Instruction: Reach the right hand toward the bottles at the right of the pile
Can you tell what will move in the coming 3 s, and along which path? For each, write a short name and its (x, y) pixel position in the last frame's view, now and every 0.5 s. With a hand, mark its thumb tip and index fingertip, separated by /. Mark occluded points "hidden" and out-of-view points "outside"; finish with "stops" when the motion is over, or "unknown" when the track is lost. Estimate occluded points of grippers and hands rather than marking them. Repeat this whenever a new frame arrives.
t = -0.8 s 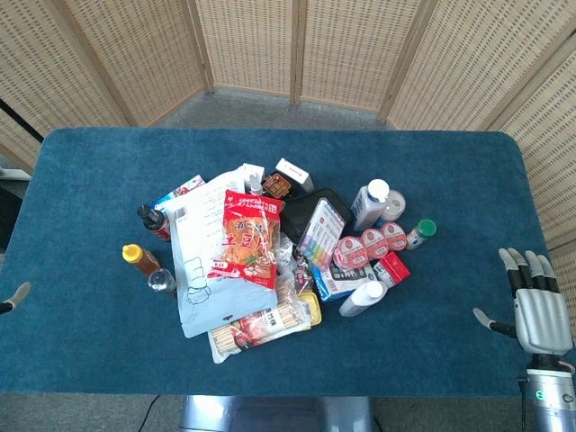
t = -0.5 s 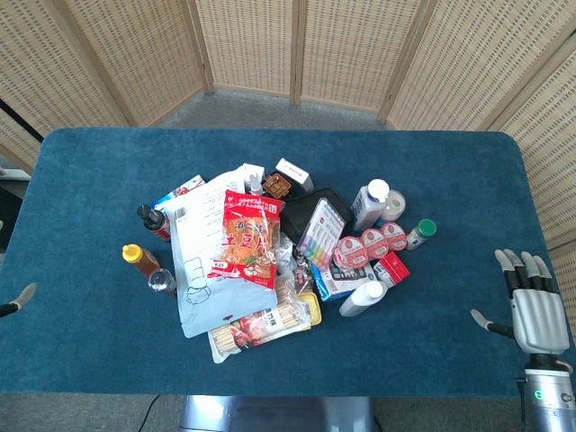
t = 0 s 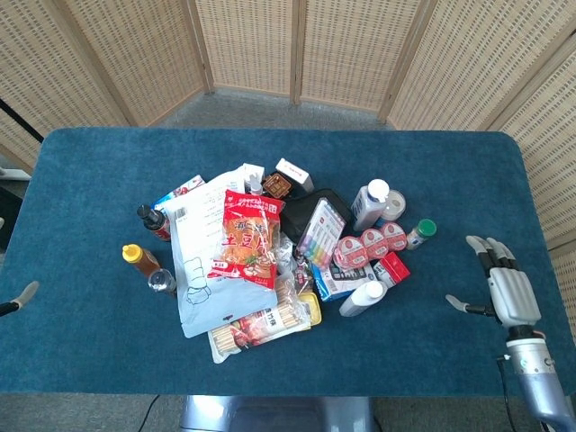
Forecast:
green-capped spice bottle: (419, 234) (419, 234) (419, 234) (418, 232) (418, 244) (428, 241) (449, 219)
right robot hand: (447, 296)/(467, 238) (428, 259)/(448, 205) (416, 256)/(436, 208) (400, 254)/(420, 210) (404, 251)/(418, 229) (413, 241)/(426, 228) (430, 219)/(447, 205)

